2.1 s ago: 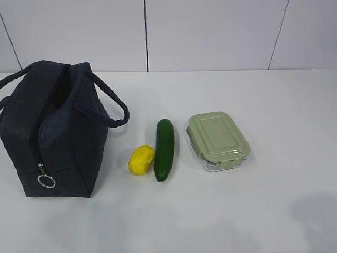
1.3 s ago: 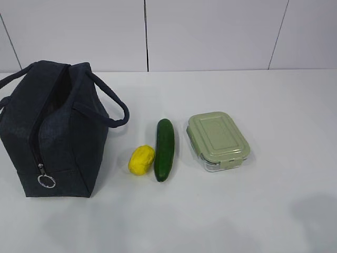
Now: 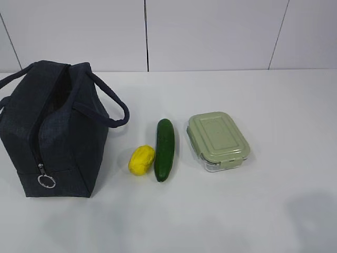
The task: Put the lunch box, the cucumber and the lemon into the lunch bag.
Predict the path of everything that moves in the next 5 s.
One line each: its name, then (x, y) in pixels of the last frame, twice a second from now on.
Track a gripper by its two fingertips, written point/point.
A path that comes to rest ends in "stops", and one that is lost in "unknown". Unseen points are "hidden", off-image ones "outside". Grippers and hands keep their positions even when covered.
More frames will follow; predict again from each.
green-lidded lunch box: (218, 141) (218, 141) (218, 141) (218, 141) (218, 141) (218, 141) (218, 141) (218, 141) (217, 141) (214, 143) (210, 146)
robot's right gripper: outside (304, 210)/(316, 200) (223, 131)/(231, 135) (268, 103)/(275, 110) (263, 119)/(271, 125) (254, 113)/(265, 122) (227, 123)/(238, 129) (224, 132)/(234, 140) (218, 135)/(228, 143) (219, 137)/(227, 144) (220, 138)/(226, 143)

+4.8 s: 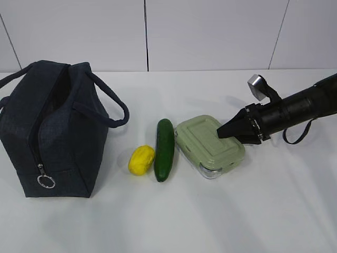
navy lunch bag: (56, 129) (56, 129) (56, 129) (56, 129) (56, 129) (54, 128) (49, 126) (47, 126) stops
green-lidded lunch box: (210, 146) (210, 147) (210, 147) (210, 147) (210, 147) (210, 147) (210, 147) (212, 141) (214, 134) (212, 116) (195, 96)
robot's left gripper: outside outside outside outside outside/(14, 123) (9, 127)/(11, 127) (6, 115)/(7, 115) (3, 115)/(4, 115) (1, 118)/(2, 118) stops
robot's right gripper: (220, 138)/(226, 143) (220, 138)/(226, 143) (220, 138)/(226, 143) (220, 138)/(226, 144) (220, 138)/(226, 144) (220, 138)/(226, 144) (220, 138)/(226, 144) (220, 137)/(225, 143) (222, 124)/(228, 129) (221, 107)/(228, 113) (206, 86)/(212, 93)

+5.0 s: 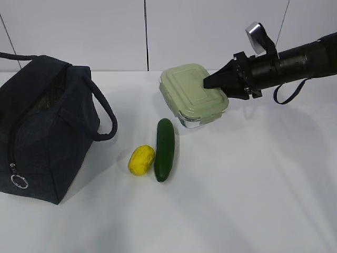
navy lunch bag: (46, 129) (51, 123) (56, 122) (58, 122) (58, 121) (57, 121) (55, 123) (55, 125) (68, 128) (74, 131) (74, 133)
green-lidded lunch box: (194, 95) (176, 81) (160, 65) (131, 69) (127, 81) (126, 95) (119, 106) (113, 114) (110, 105) (107, 109) (103, 118)
green cucumber: (165, 150) (165, 150) (165, 150) (165, 150) (165, 150) (165, 150) (165, 150) (165, 150) (168, 150) (171, 149) (172, 149)
yellow lemon: (142, 160) (142, 160) (142, 160) (142, 160) (142, 160) (142, 160) (142, 160) (143, 160) (149, 158) (154, 156) (156, 156)
robot's left gripper: outside/(0, 120) (12, 105)/(13, 105) (20, 104)/(21, 104) (22, 103)/(23, 103) (30, 102)/(31, 102) (38, 95)/(39, 95) (42, 92)/(42, 92) (54, 99)/(54, 99) (63, 101)/(64, 101) (80, 108)/(81, 107) (87, 104)/(87, 104)
robot's right gripper: (204, 85)/(210, 92) (189, 72)/(195, 80) (173, 48)/(179, 58) (143, 54)/(151, 64) (141, 64)/(149, 72) (144, 79)/(152, 86) (141, 96)/(150, 102) (124, 97)/(132, 104) (119, 88)/(126, 96) (113, 98)/(120, 105) (109, 100)/(118, 106)

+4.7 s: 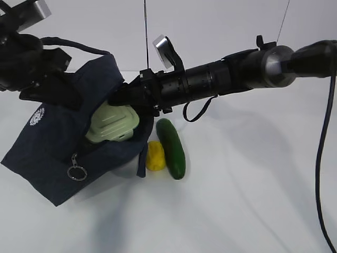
green-lidded lunch box: (105, 112) (102, 122) (98, 132) (98, 138) (94, 140) (90, 140) stops
robot's left gripper: (82, 107)/(83, 106) (88, 102)/(89, 102) (91, 100)/(92, 100) (97, 110)/(97, 110) (97, 113)/(98, 113) stops
robot's right gripper: (111, 100)/(119, 107) (106, 102)/(115, 107) (102, 124)/(111, 128) (104, 131)/(113, 134) (105, 135)/(116, 137) (117, 118)/(127, 124) (163, 103)/(174, 107) (164, 123)/(178, 121) (160, 129)/(174, 126) (160, 132)/(172, 130) (160, 132)/(170, 130)

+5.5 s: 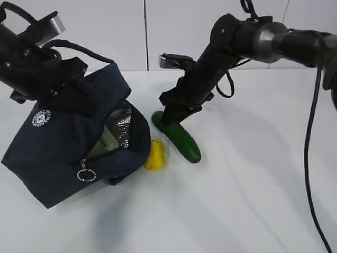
navy lunch bag: (73, 135) (73, 135) (77, 132) (81, 128) (81, 128) (81, 129) (81, 130) (77, 131) (71, 131) (66, 131) (65, 130)
green-lidded lunch box: (88, 139) (88, 139) (89, 137) (90, 136) (90, 136) (90, 136) (89, 137) (88, 137) (84, 137) (79, 136) (78, 135)
green cucumber: (176, 137) (174, 113) (153, 109) (129, 112) (116, 113) (105, 123) hidden hidden hidden (74, 142) (72, 143)
robot's left gripper: (96, 114)/(97, 114) (96, 114)/(97, 114) (100, 101)/(100, 101) (102, 98)/(102, 98) (102, 101)/(103, 100) (102, 101)/(103, 101) (102, 102)/(103, 102) (98, 109)/(98, 109) (88, 114)/(88, 114) (71, 114)/(71, 114) (71, 115)/(71, 115)
robot's right gripper: (166, 121)/(174, 119) (166, 90)/(173, 93) (148, 88)/(155, 92) (120, 88)/(126, 93) (109, 83)/(114, 90) (89, 95)/(94, 101) (92, 100)/(102, 111) (131, 89)/(141, 96) (149, 94)/(162, 96) (133, 119)/(147, 115) (143, 134)/(158, 129)

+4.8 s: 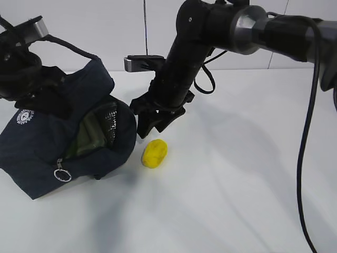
yellow lemon: (155, 154) (155, 154) (155, 154) (153, 154) (149, 155) (149, 154) stops
robot's right gripper: (140, 133)/(155, 128) (145, 133)/(161, 129) (146, 143)/(161, 139) (147, 148)/(163, 145) (143, 151)/(159, 148) (142, 133)/(157, 130) (146, 74)/(161, 71) outside (184, 27)/(202, 28) (166, 103)/(183, 109) (142, 132)/(162, 145)

